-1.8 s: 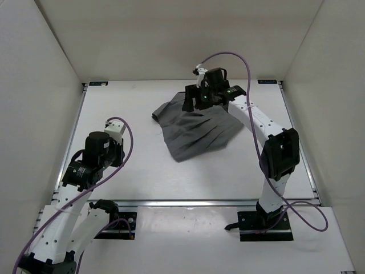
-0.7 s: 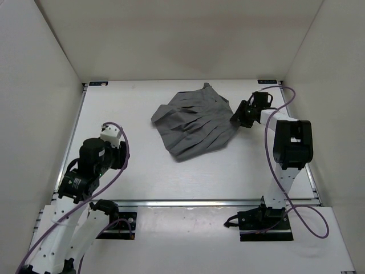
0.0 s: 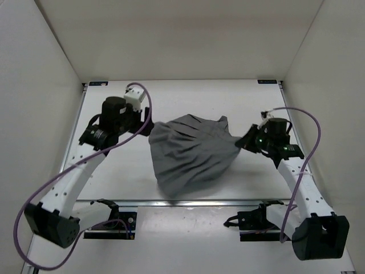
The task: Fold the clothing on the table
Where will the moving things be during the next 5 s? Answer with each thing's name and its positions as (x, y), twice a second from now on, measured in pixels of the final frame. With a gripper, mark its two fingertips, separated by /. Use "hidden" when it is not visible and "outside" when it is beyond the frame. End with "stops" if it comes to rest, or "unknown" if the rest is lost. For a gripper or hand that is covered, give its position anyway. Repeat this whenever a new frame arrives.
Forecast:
gray pleated skirt: (191, 151) (197, 168) (197, 168) (197, 168) (196, 169) (195, 169) (194, 169) (193, 170) (193, 170) (193, 170) (205, 155)
robot's left gripper: (138, 120)/(155, 125) (190, 110)/(203, 119) (210, 114)/(220, 124) (213, 120)/(222, 130) (219, 125)/(225, 132) (217, 123)/(217, 123) (195, 103)/(195, 103) (206, 116)/(219, 120) (211, 116)/(222, 119) (217, 123)/(223, 125) (206, 113)/(206, 113)
robot's right gripper: (235, 143)/(235, 143) (242, 163)/(242, 163) (239, 164)/(239, 164) (237, 164)/(237, 164) (237, 164)/(237, 164) (237, 162)/(237, 162) (239, 150)/(239, 150) (233, 162)/(233, 162) (233, 162)/(233, 162) (233, 162)/(233, 162) (239, 144)/(239, 144)

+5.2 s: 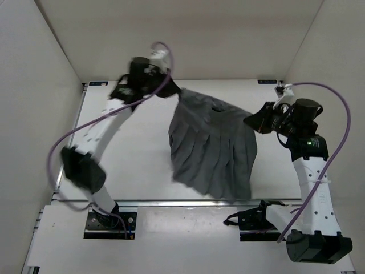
gray pleated skirt: (212, 146) (192, 111) (194, 131) (189, 99) (187, 109) (191, 140) (196, 145) (204, 145) (206, 143) (203, 143) (197, 144)
robot's left gripper: (181, 90)/(181, 90) (134, 90)/(134, 90) (140, 85)/(140, 85) (136, 49)/(136, 49) (153, 153)/(153, 153) (148, 152)/(148, 152) (147, 125)/(147, 125) (162, 112)/(165, 112) (148, 123)/(158, 120) (151, 152)/(160, 147) (153, 150)/(153, 150)
robot's right gripper: (245, 119)/(245, 119) (250, 101)/(250, 101) (236, 97)/(236, 97) (231, 58)/(231, 58) (217, 148)/(217, 148) (227, 162)/(227, 162) (231, 133)/(231, 133) (233, 134)/(233, 134) (233, 123)/(242, 125) (239, 145)/(250, 152) (239, 146)/(251, 154)

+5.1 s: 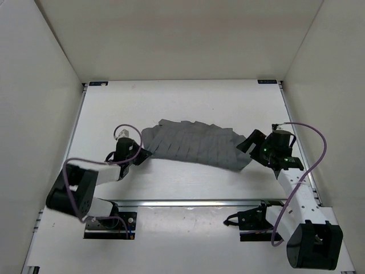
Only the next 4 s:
gray pleated skirt: (196, 144) (189, 146) (193, 147) (185, 145) (172, 145) (169, 146) (168, 144) stops
robot's left gripper: (150, 153)/(150, 153) (141, 164)/(141, 164) (145, 165)/(145, 164) (155, 158)/(156, 157) (152, 159)/(153, 159) (150, 161)/(151, 161) (147, 159)/(148, 158) (140, 158)/(147, 153) (143, 166)/(156, 160)
robot's right gripper: (238, 146)/(250, 154) (224, 159)/(234, 165) (233, 156)/(233, 156) (219, 129)/(219, 129) (161, 154)/(161, 154) (151, 151)/(151, 151) (152, 161)/(157, 158) (176, 144)/(181, 142) (196, 147)/(201, 146)

